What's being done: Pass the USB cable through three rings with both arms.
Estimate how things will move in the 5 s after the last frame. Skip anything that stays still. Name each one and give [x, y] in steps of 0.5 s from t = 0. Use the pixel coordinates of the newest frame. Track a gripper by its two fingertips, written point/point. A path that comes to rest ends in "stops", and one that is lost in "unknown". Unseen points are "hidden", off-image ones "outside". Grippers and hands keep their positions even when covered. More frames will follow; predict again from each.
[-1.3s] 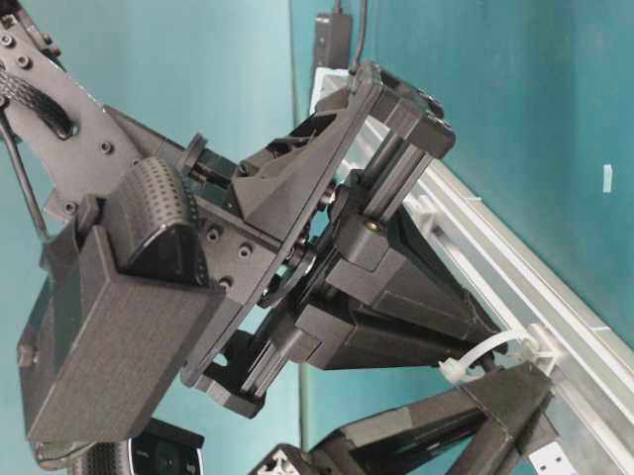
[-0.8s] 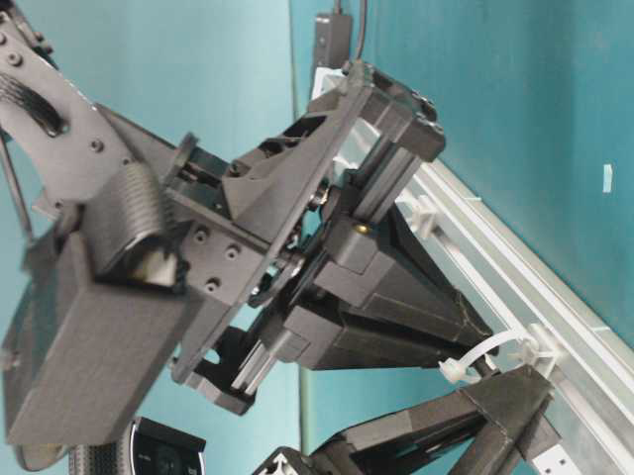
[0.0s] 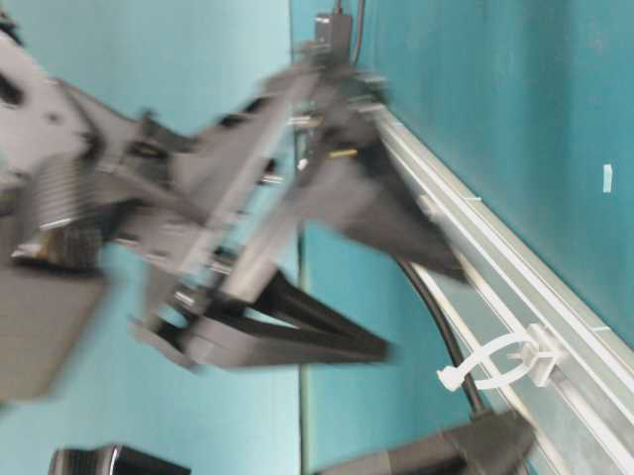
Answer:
black USB cable: [384, 243] [390, 244] [398, 239] [392, 244] [392, 244] [398, 240] stops
left gripper: [466, 278]/[387, 351] [403, 264]/[336, 315] [359, 255]/[299, 299] [300, 176]/[253, 211] [302, 146]/[257, 173] [285, 169]/[245, 187] [250, 220]/[222, 220] [87, 223]/[75, 229] outside outside outside
right gripper: [526, 421]/[507, 423] [543, 468]/[525, 472] outside outside outside outside outside [109, 446]/[100, 445] outside outside outside

